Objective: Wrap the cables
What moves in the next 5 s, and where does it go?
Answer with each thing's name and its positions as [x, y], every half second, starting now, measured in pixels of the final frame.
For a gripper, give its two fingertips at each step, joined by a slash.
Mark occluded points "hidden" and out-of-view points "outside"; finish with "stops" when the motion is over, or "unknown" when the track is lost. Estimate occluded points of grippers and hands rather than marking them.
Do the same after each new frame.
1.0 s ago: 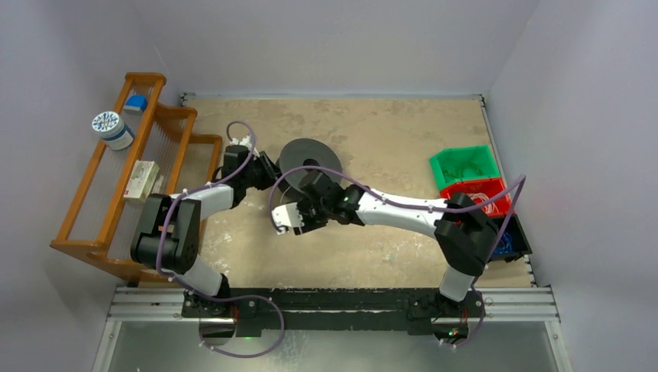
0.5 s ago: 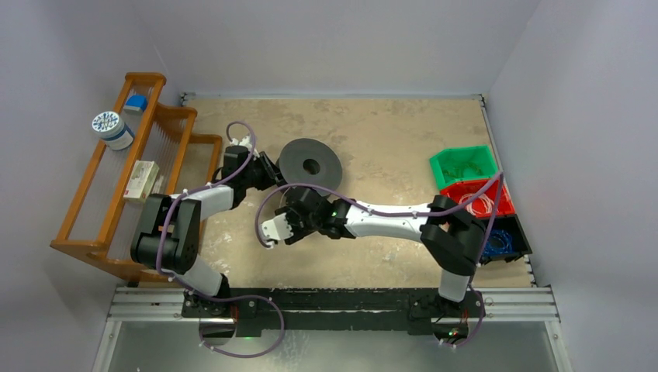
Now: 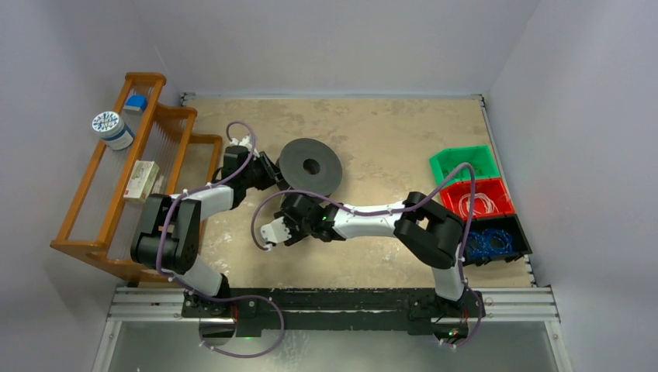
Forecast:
dark grey cable spool: [309, 169] [309, 169] [309, 169] [310, 168] [314, 166] [316, 165] [319, 171] [324, 179] [330, 184] [335, 191] [338, 197]
robot's left gripper: [283, 177]/[286, 175] [283, 176]/[286, 174] [283, 176]/[286, 174] [284, 176]/[286, 174] [289, 173]/[291, 172] [290, 173]/[292, 172] [290, 172]/[293, 171] [300, 176]/[302, 176] [307, 176]/[309, 177] [314, 181]/[316, 181] [316, 193]/[318, 193]
robot's right gripper: [298, 223]/[293, 209] [288, 222]/[282, 209] [289, 223]/[284, 210] [297, 212]/[297, 212] [327, 197]/[327, 197] [338, 188]/[338, 188] [348, 173]/[348, 173] [347, 164]/[347, 164] [347, 165]/[347, 165] [340, 173]/[340, 173] [338, 185]/[338, 185]

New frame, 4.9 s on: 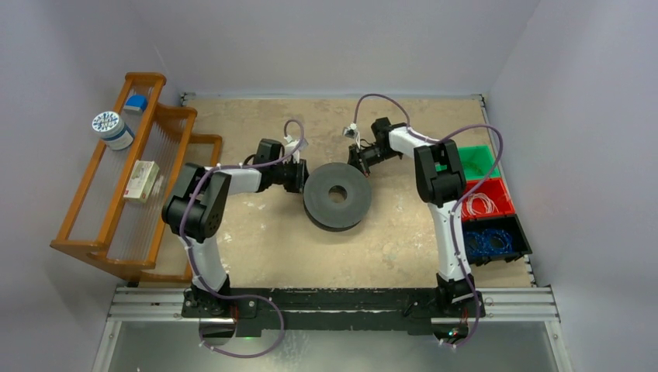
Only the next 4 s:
dark grey cable spool: [337, 196] [338, 197] [336, 187] [327, 178] stops
robot's left gripper: [315, 191]/[317, 191] [316, 192]/[319, 193] [312, 184]/[315, 183] [304, 178]/[307, 177] [283, 167]/[297, 164] [265, 167]/[282, 164] [257, 154]/[281, 156] [239, 157]/[266, 171] [230, 175]/[257, 193]
robot's right gripper: [338, 183]/[338, 183] [340, 184]/[340, 183] [342, 167]/[344, 164] [349, 158]/[354, 155] [357, 153]/[363, 149] [373, 172]/[377, 161] [355, 203]/[356, 175] [364, 177]/[382, 148] [394, 169]/[426, 147]

